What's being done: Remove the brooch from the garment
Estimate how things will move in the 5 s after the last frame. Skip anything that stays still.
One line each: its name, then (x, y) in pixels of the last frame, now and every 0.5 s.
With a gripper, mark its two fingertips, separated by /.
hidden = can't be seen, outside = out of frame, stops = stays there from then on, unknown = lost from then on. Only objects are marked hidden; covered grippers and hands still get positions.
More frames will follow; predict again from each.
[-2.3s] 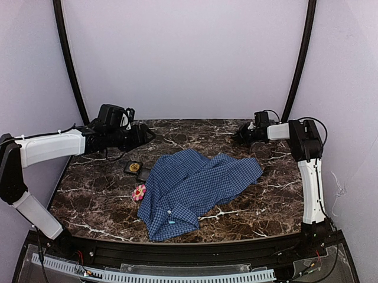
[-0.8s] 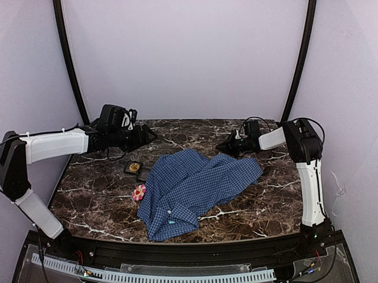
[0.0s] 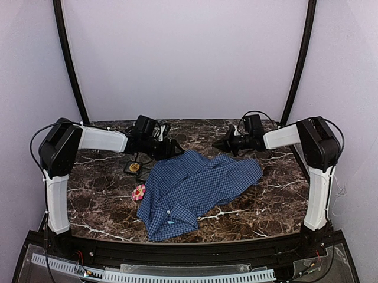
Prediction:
blue checked shirt: (193, 189) (195, 196) (200, 210) stops
pink plush flower: (139, 193) (139, 196) (141, 210) stops
left gripper: (184, 151)/(183, 153) (197, 175)/(196, 178) (196, 183)/(194, 186) (183, 141)/(182, 144) (179, 138)/(178, 140) (178, 137)/(178, 140) (178, 137)/(178, 140) (177, 140)/(176, 143) (175, 144)/(174, 146) stops
right gripper: (212, 144)/(213, 146) (225, 162)/(226, 165) (231, 163)/(232, 165) (226, 142)/(227, 144) (223, 144)/(224, 146) (223, 142)/(224, 144) (223, 145)/(224, 147) (221, 147)/(222, 150) (213, 150)/(214, 151) (217, 145)/(219, 148) (217, 144)/(218, 146)

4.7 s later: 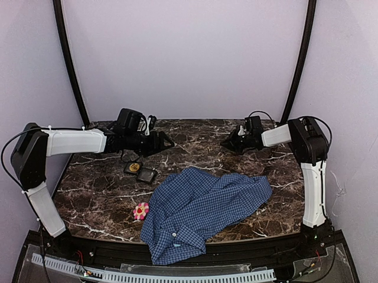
left gripper: (174, 144)/(174, 146) (174, 144)/(174, 146) (174, 144)/(173, 147) (175, 144)/(174, 146) (177, 145)/(176, 147) (188, 145)/(187, 147) (199, 147)/(198, 149) (205, 152)/(204, 155) (206, 155)/(206, 158) (206, 158)/(205, 160) (203, 141)/(203, 144)
right gripper: (220, 143)/(221, 146) (214, 145)/(215, 147) (209, 148)/(210, 150) (201, 155)/(202, 157) (194, 159)/(195, 161) (211, 147)/(212, 149) (227, 140)/(228, 142) (230, 144)/(231, 145) (232, 147)/(233, 148) (232, 148)/(233, 149) (234, 141)/(235, 143)

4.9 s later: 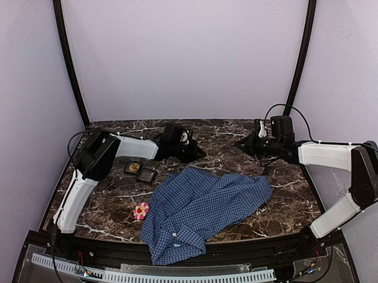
left gripper: (206, 153)/(206, 156) (195, 135)/(194, 137) (186, 155)/(185, 157) (178, 173)/(177, 175) (173, 185)/(171, 188) (168, 198)/(165, 200) (167, 203)/(165, 206) (172, 194)/(169, 196) (172, 202)/(170, 204) (170, 204)/(168, 206) (173, 206)/(171, 209)
right gripper: (233, 144)/(234, 146) (228, 140)/(229, 143) (216, 144)/(217, 147) (207, 148)/(208, 151) (204, 152)/(205, 154) (201, 155)/(202, 158) (200, 154)/(201, 157) (201, 155)/(202, 158) (203, 153)/(204, 155) stops

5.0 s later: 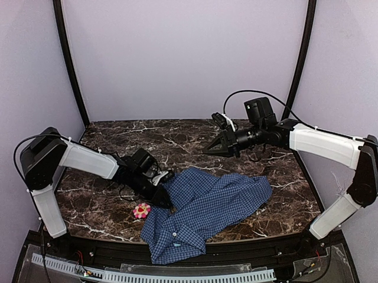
blue checked shirt: (200, 208) (200, 208) (200, 208) (200, 208) (201, 209) (200, 204) (199, 198) stops
small gold brooch: (172, 210) (173, 210) (173, 212) (174, 211) (174, 210) (174, 191) (174, 171) (175, 164) stops
pink plush flower: (142, 210) (142, 210) (142, 210) (141, 211) (141, 212) (144, 199) (148, 185) (149, 179) stops
left gripper: (173, 206)/(171, 209) (175, 208)/(172, 210) (175, 208)/(174, 210) (175, 206)/(174, 209) (175, 205)/(174, 207) (175, 186)/(173, 188) (174, 166)/(172, 169) (174, 158)/(172, 161) stops
right gripper: (202, 152)/(203, 153) (203, 152)/(204, 154) (204, 153)/(205, 154) (205, 151)/(206, 152) (205, 149)/(207, 150) (200, 147)/(201, 149) (194, 146)/(195, 148) (184, 152)/(186, 154) (179, 158)/(180, 160) (178, 161)/(180, 163) (178, 161)/(180, 163)

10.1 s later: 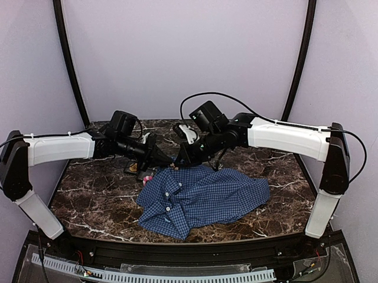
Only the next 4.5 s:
small gold brooch: (174, 166) (173, 166) (172, 166) (167, 167) (164, 175) (162, 189) (162, 189) (163, 189) (163, 190) (165, 198)
left gripper: (174, 161)/(172, 163) (173, 161)/(171, 163) (172, 161)/(170, 163) (172, 157)/(170, 161) (172, 152)/(167, 161) (170, 148)/(161, 162) (168, 163)/(161, 173) (166, 178)/(162, 184) (164, 189)/(162, 192) (164, 188)/(162, 191)
right gripper: (174, 165)/(176, 167) (172, 165)/(175, 168) (171, 166)/(173, 168) (167, 166)/(169, 169) (167, 166)/(169, 168) (171, 165)/(172, 167) (174, 163)/(176, 166) (178, 162)/(180, 164) (181, 161)/(182, 163) (180, 159)/(182, 161)

